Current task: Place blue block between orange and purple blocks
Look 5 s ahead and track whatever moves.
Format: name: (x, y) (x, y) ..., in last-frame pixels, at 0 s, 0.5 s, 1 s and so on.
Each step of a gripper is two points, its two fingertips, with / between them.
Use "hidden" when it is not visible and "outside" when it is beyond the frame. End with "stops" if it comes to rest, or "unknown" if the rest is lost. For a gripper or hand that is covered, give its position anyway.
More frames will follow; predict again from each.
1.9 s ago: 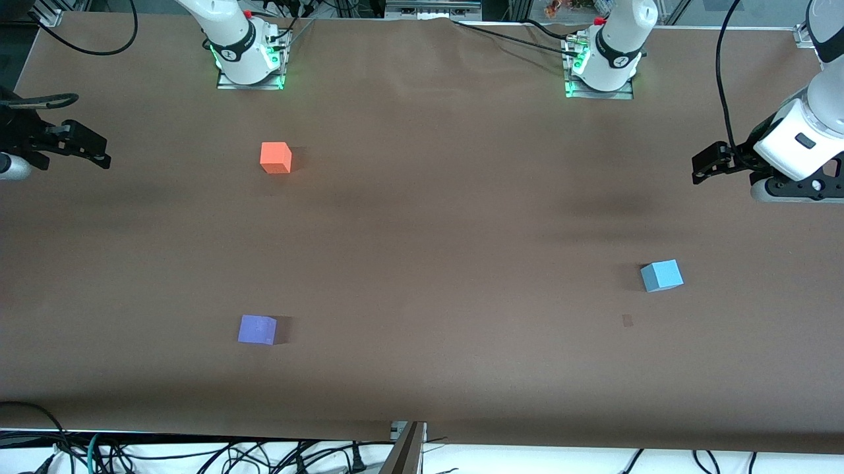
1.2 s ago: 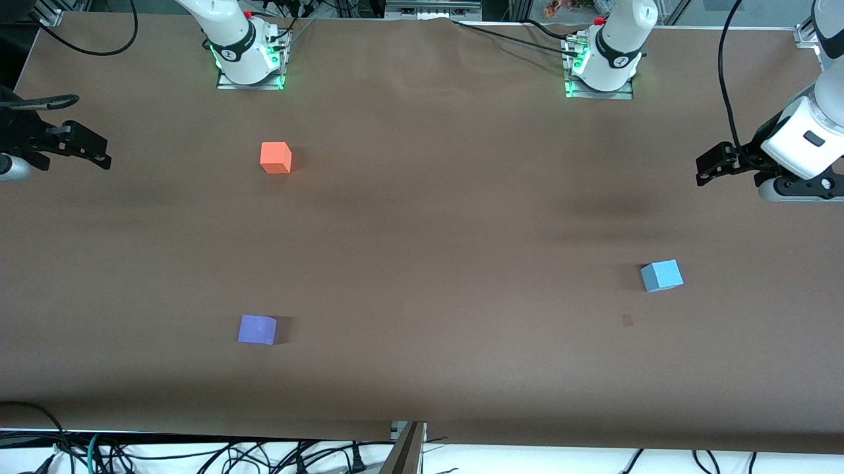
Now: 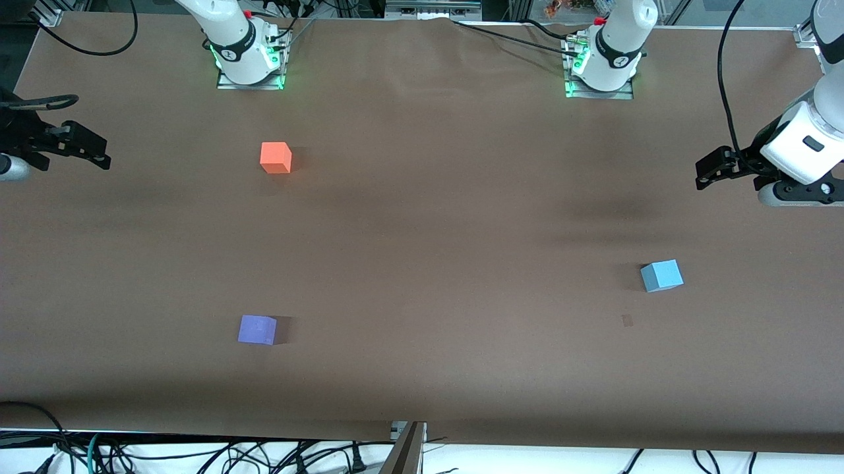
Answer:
light blue block: (662, 275) (662, 275) (662, 275) (662, 275) (662, 275) (662, 275) (662, 275) (662, 275) (662, 275) (653, 276) (641, 276)
robot's left gripper: (699, 184)/(753, 185) (700, 184)/(753, 185) (700, 184)/(754, 185) (700, 188)/(753, 188) (684, 226)/(731, 225) (653, 239)/(695, 237) (635, 252)/(670, 248) (647, 266)/(680, 260) (649, 273)/(683, 266) (649, 279)/(678, 274) (647, 281)/(668, 278)

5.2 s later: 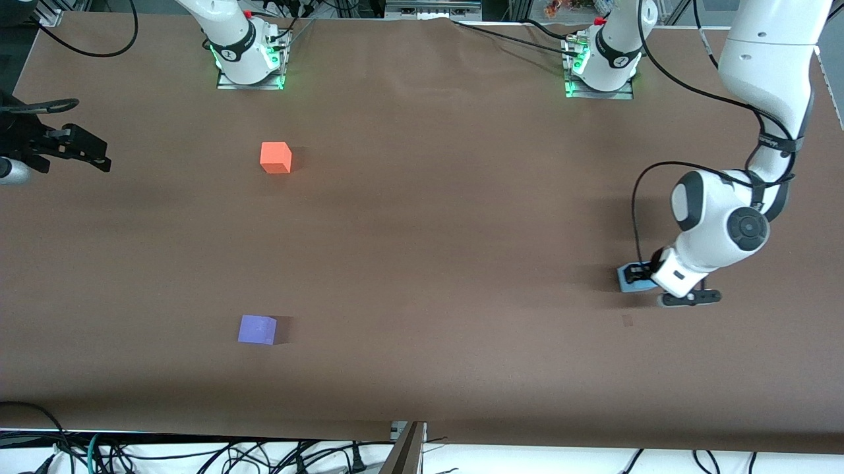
light blue block: (637, 276) (544, 266) (410, 252) (395, 252) stops
robot's left gripper: (627, 280)/(648, 278) (536, 263)/(558, 264) (400, 248)/(421, 246) (383, 255)/(415, 254) (408, 268)/(444, 265) (537, 256)/(581, 248) (653, 237)/(699, 233) (746, 218)/(795, 213) (770, 203)/(820, 198) (770, 190)/(821, 185) (753, 188)/(804, 181)
robot's right gripper: (50, 167)/(106, 166) (48, 167)/(104, 166) (48, 167)/(104, 167) (53, 172)/(108, 171) (87, 203)/(137, 202) (167, 230)/(213, 229) (286, 243)/(327, 239) (360, 242)/(397, 239) (368, 243)/(404, 241) (380, 242)/(415, 238) (379, 246)/(414, 241)

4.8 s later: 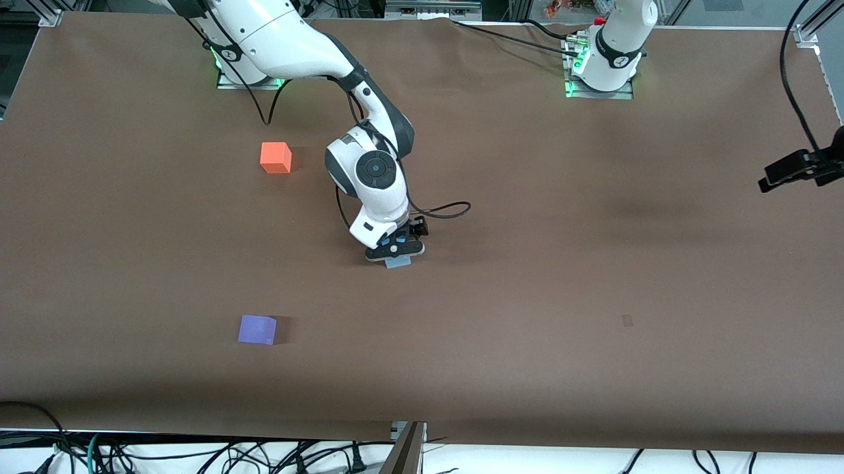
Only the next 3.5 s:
light blue block: (394, 252) (394, 252) (364, 268) (310, 268) (271, 255) (266, 246) stops
robot's right gripper: (380, 245)/(414, 240) (380, 249)/(411, 244) (375, 263)/(396, 260) (286, 266)/(307, 268) (252, 247)/(272, 251) (254, 239)/(274, 241) (221, 242)/(260, 242) (146, 215)/(194, 212)

